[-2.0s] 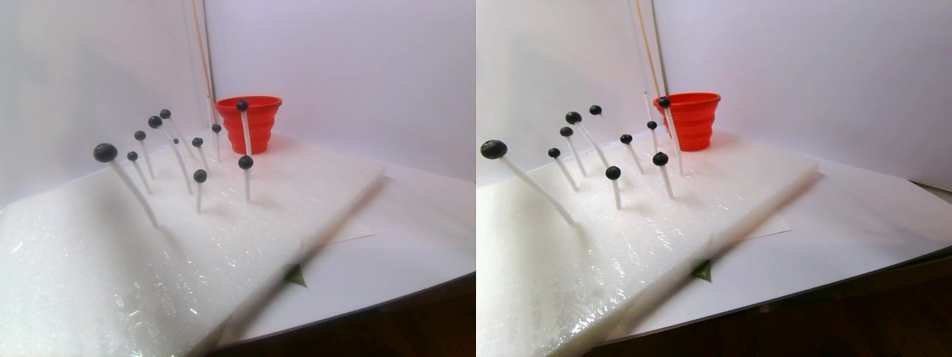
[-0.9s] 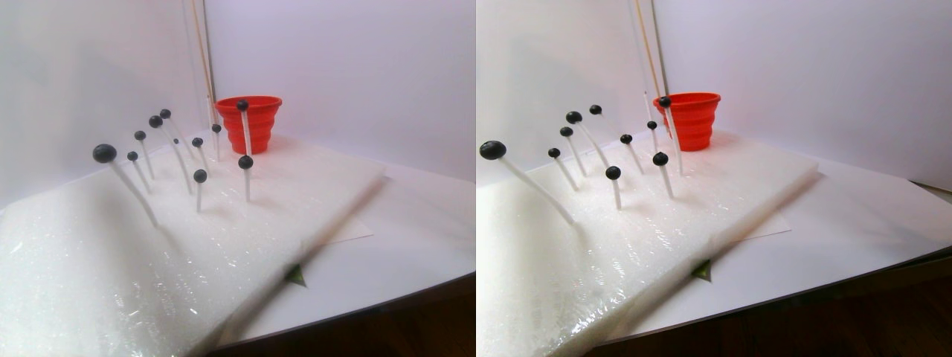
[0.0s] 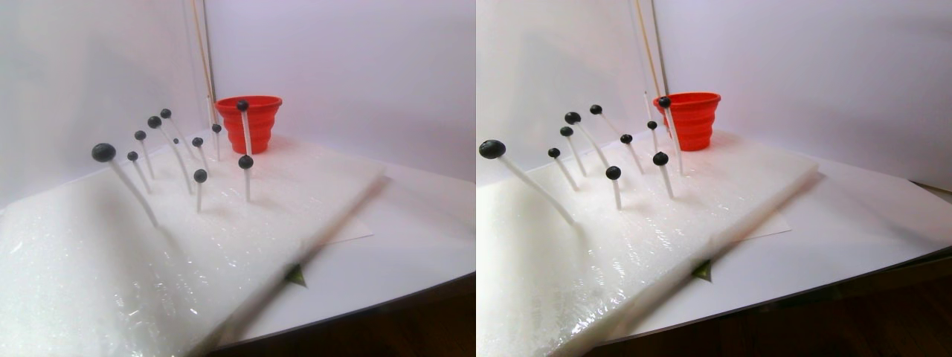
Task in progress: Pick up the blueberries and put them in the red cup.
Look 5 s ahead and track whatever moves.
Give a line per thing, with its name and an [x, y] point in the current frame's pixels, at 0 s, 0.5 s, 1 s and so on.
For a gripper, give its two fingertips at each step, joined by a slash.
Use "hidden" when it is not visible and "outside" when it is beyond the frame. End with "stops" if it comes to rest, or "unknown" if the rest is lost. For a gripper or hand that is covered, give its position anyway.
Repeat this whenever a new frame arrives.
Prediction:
black gripper with pink fingertips: outside outside outside outside outside outside outside [223, 56]/[256, 54] [224, 70]/[257, 68] [225, 84]/[257, 81] [225, 94]/[257, 90]

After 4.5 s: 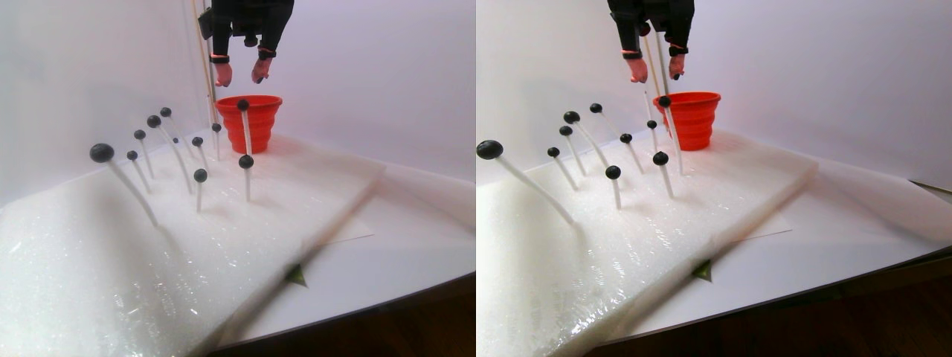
blueberry: [244, 106] [244, 106] [244, 106] [244, 106] [244, 106] [245, 105] [245, 103] [244, 93] [246, 80] [247, 85] [249, 88]
black gripper with pink fingertips: [225, 83]/[257, 80] [225, 93]/[257, 89] [225, 103]/[256, 99] [228, 109]/[256, 105] [233, 112]/[257, 107] [235, 111]/[257, 107] [235, 109]/[257, 104] [234, 99]/[255, 96] [235, 86]/[256, 83] [237, 90]/[258, 88] [239, 94]/[259, 91]

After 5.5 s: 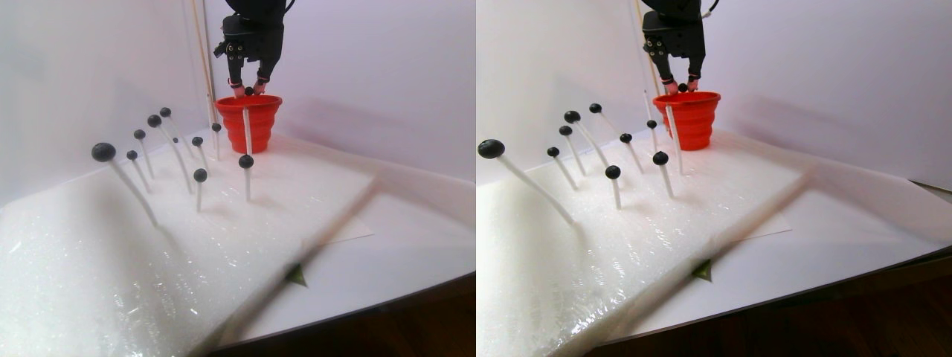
black gripper with pink fingertips: [240, 97]/[259, 94] [238, 96]/[259, 93] [237, 95]/[259, 92] [225, 91]/[248, 88] [213, 93]/[239, 90] [208, 100]/[235, 97] [208, 110]/[236, 107] [208, 120]/[237, 117] [208, 128]/[238, 125] stops

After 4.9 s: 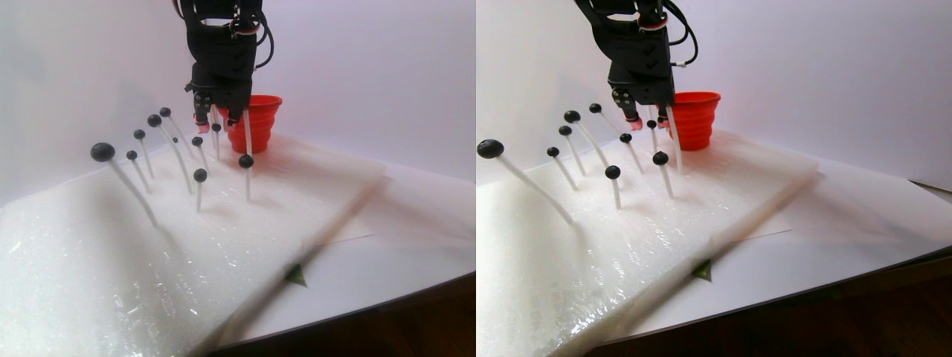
blueberry: [216, 128] [216, 128] [216, 128] [216, 128] [216, 128] [219, 127] [219, 122] [217, 116] [214, 110] [216, 92] [229, 92]
black gripper with pink fingertips: [202, 132]/[234, 131] [202, 134]/[234, 131] [204, 131]/[234, 129] [202, 131]/[231, 129] [206, 130]/[231, 128] [208, 130]/[230, 128] [209, 126]/[230, 123] [208, 121]/[228, 118] [205, 116]/[226, 112] [205, 98]/[226, 94] [219, 98]/[240, 95]

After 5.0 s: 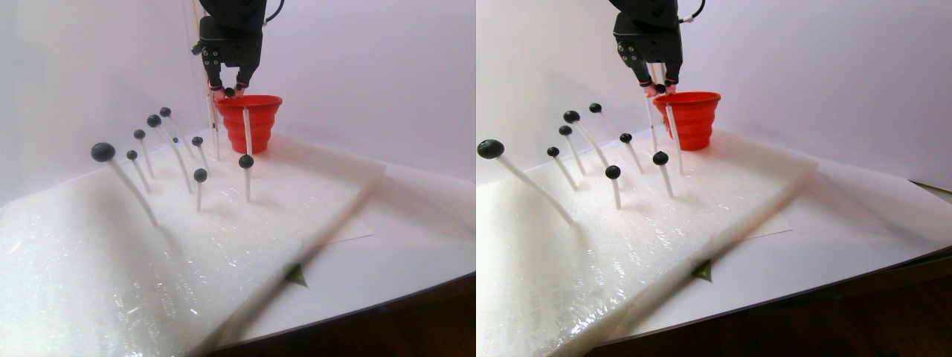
black gripper with pink fingertips: [219, 98]/[240, 95] [217, 99]/[240, 95] [216, 99]/[240, 95] [214, 100]/[240, 95] [197, 91]/[222, 89] [180, 86]/[205, 84] [162, 87]/[189, 84] [156, 91]/[183, 88] [155, 108]/[183, 103] [156, 116]/[181, 111] [153, 116]/[177, 110]

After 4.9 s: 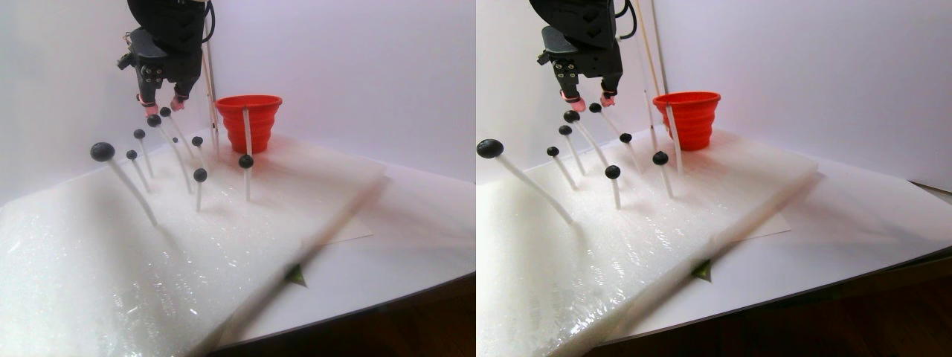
blueberry: [165, 112] [165, 112] [166, 110] [167, 111] [168, 103] [178, 100] [192, 97] [207, 90] [223, 83] [235, 82] [244, 82]
black gripper with pink fingertips: [153, 116]/[177, 110] [153, 117]/[177, 112] [154, 116]/[177, 112] [156, 116]/[177, 113] [157, 110]/[178, 106] [167, 107]/[189, 102] [180, 104]/[203, 98] [196, 97]/[219, 92] [212, 91]/[235, 86] [224, 89]/[246, 85] [232, 88]/[254, 85]

